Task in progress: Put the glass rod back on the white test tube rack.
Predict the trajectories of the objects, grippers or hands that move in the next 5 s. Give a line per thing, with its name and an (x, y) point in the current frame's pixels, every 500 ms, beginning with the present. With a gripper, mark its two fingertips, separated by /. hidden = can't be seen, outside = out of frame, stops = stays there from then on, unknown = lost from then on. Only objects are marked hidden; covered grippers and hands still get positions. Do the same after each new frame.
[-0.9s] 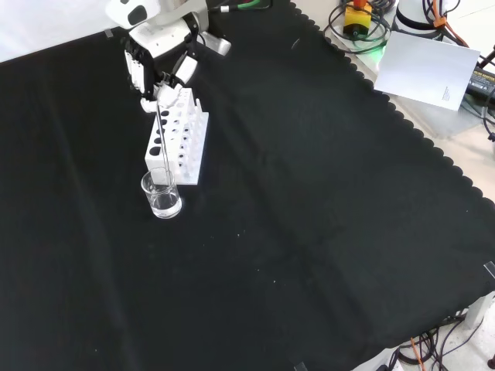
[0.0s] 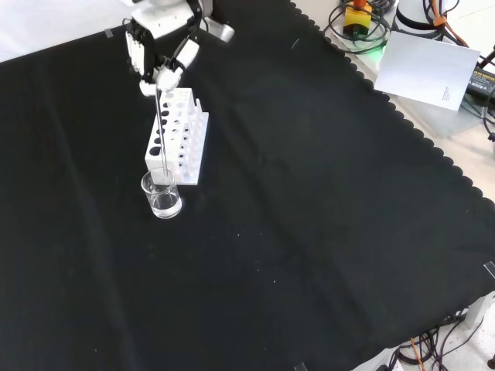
glass rod: (161, 129) (152, 105) (143, 81) (139, 68) (145, 69) (154, 77) (157, 86) (155, 90) (156, 94) (158, 102) (159, 111)
robot gripper: (152, 91)/(162, 87) (144, 64)/(154, 61) (136, 36)/(147, 35) (132, 22)/(142, 22) (137, 24)/(148, 23) (146, 32)/(156, 31) (148, 41)/(159, 40) (145, 47)/(156, 45) (146, 51)/(156, 49) (148, 59)/(158, 57) (150, 70)/(160, 67)

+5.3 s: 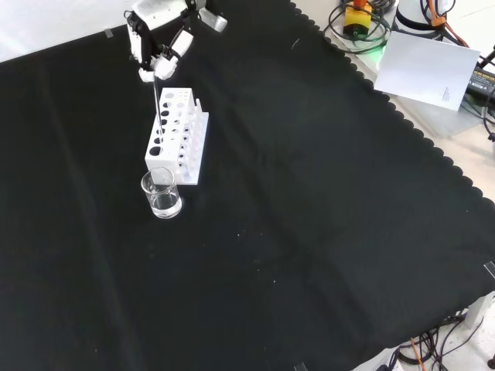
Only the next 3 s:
glass rod: (160, 117) (162, 128) stops
robot gripper: (150, 77)/(160, 74) (152, 90)/(162, 87) (154, 93)/(164, 89) (154, 94)/(164, 91) (153, 96)/(163, 93) (147, 98)/(164, 95) (143, 91)/(163, 89)

